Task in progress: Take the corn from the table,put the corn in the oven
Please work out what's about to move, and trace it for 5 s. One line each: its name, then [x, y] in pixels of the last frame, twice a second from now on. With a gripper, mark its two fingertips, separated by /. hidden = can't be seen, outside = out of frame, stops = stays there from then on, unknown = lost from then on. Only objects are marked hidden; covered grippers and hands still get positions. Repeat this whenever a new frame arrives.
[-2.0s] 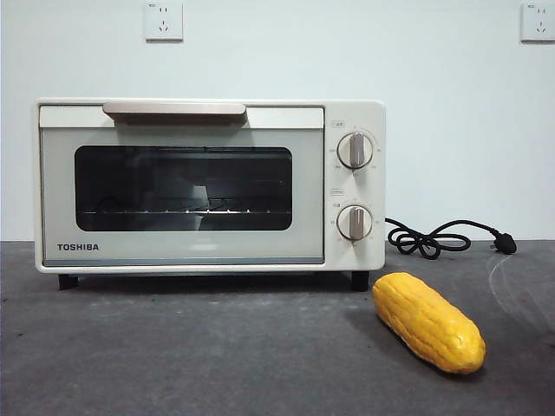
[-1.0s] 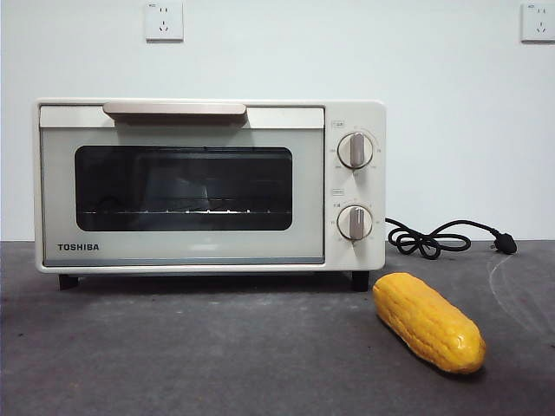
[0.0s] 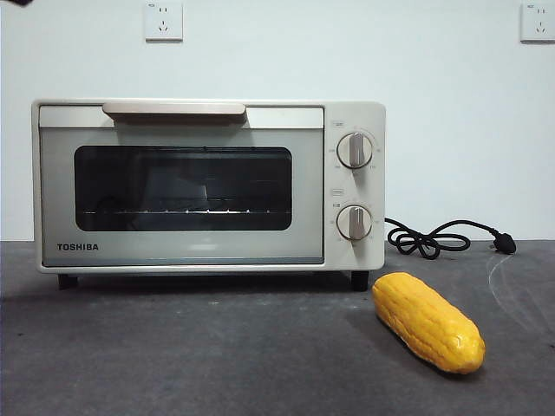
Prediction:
yellow corn cob: [428, 322] [428, 322] [428, 322] [428, 322] [428, 322] [398, 291] [335, 206] hidden hidden hidden hidden
left gripper: [23, 5]/[31, 1] outside outside outside outside outside [77, 6]/[82, 2] [121, 28]/[127, 21] [150, 63]/[156, 57] [166, 99]/[172, 93] [160, 109]/[167, 103]
right gripper: outside [414, 12]/[442, 43] [346, 140]/[437, 175] [352, 249]/[452, 264] [369, 314]/[458, 312] [373, 282]/[416, 276] [313, 193]/[357, 192] outside outside outside outside

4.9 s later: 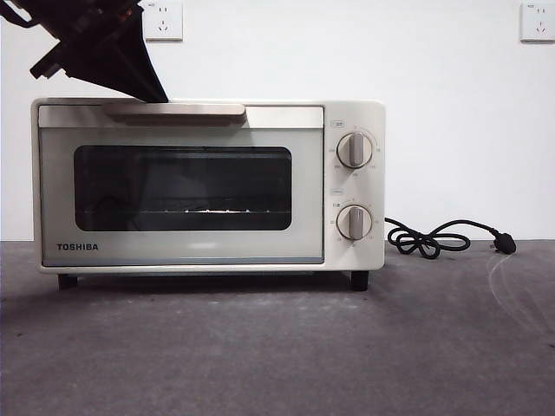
yellow corn cob: hidden hidden hidden hidden [139, 75] [154, 144] [168, 166] [182, 185] [175, 200] stops
oven door with glass window: [182, 185] [174, 186] [171, 261] [170, 285] stops
left gripper: [162, 107]/[169, 102] [144, 117]/[152, 112] [92, 137]/[103, 132] outside outside outside outside outside outside outside outside
right gripper: outside outside outside outside [127, 72]/[160, 69] [145, 148]/[164, 131] [163, 176]/[175, 150] [176, 196]/[188, 168] [170, 220]/[204, 155] [138, 202]/[183, 128] [159, 87]/[206, 36]

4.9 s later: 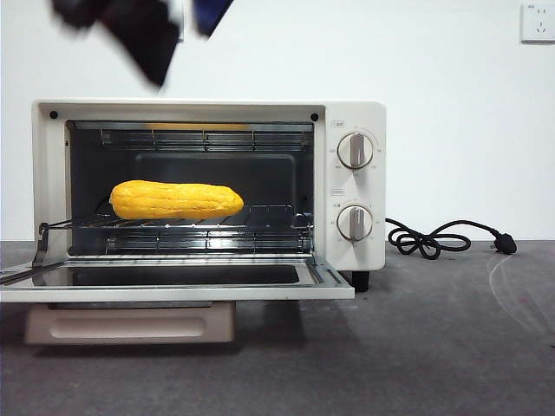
yellow corn cob: [175, 200] [175, 200] [175, 200] [175, 200] [175, 200] [175, 200] [180, 194] [192, 189] [193, 194] stops
oven door with glass window: [170, 284] [170, 284] [170, 284] [170, 284] [170, 284] [171, 284] [175, 261] [182, 182] stops
left gripper: outside outside [23, 20]/[33, 14] outside outside outside outside [2, 73]/[3, 65] outside outside outside

